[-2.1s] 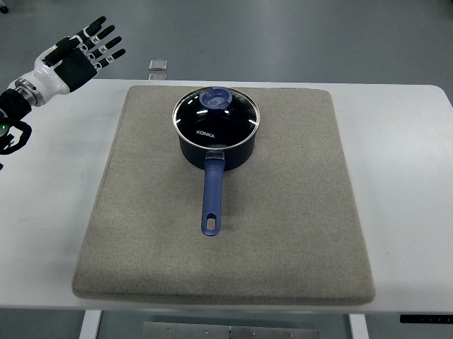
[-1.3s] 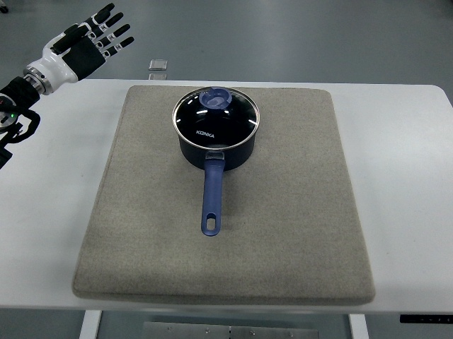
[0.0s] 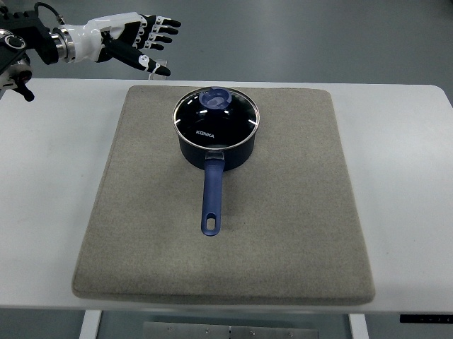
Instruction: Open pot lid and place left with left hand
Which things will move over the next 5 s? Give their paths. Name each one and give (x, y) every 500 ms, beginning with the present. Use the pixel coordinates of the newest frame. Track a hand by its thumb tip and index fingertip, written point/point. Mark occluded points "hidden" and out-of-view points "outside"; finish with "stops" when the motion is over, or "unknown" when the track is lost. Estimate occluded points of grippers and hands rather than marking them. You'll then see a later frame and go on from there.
glass pot lid with blue knob: (216, 118) (216, 118) (216, 118) (216, 118) (216, 118) (216, 118) (216, 118) (215, 117) (202, 107) (189, 97) (175, 89)
black and white robot hand: (169, 73)/(180, 24) (171, 83)/(199, 33) (183, 95)/(220, 50) (198, 109)/(243, 72) (203, 117)/(245, 83) (201, 122)/(238, 98) (204, 121)/(236, 101) (206, 118)/(232, 99) (193, 106)/(218, 89) (180, 95)/(203, 78) (167, 85)/(188, 70)

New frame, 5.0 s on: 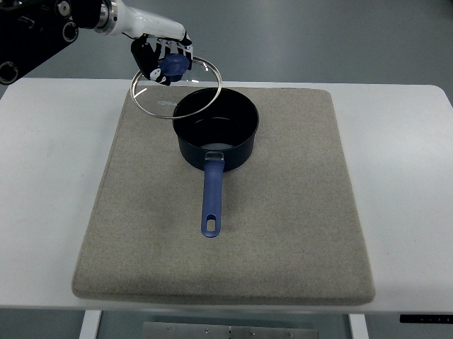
glass pot lid with blue knob: (176, 88) (157, 104) (137, 121) (133, 130) (139, 133) stops
black and white robot hand: (168, 84)/(190, 69) (149, 101)/(169, 86) (131, 119)/(148, 103) (125, 127)/(146, 104) (128, 129)/(156, 94) (144, 103)/(157, 58) (142, 74)/(138, 30) (110, 48)/(100, 23) (87, 32)/(90, 25) (77, 23)/(89, 24) (80, 28)/(92, 29)

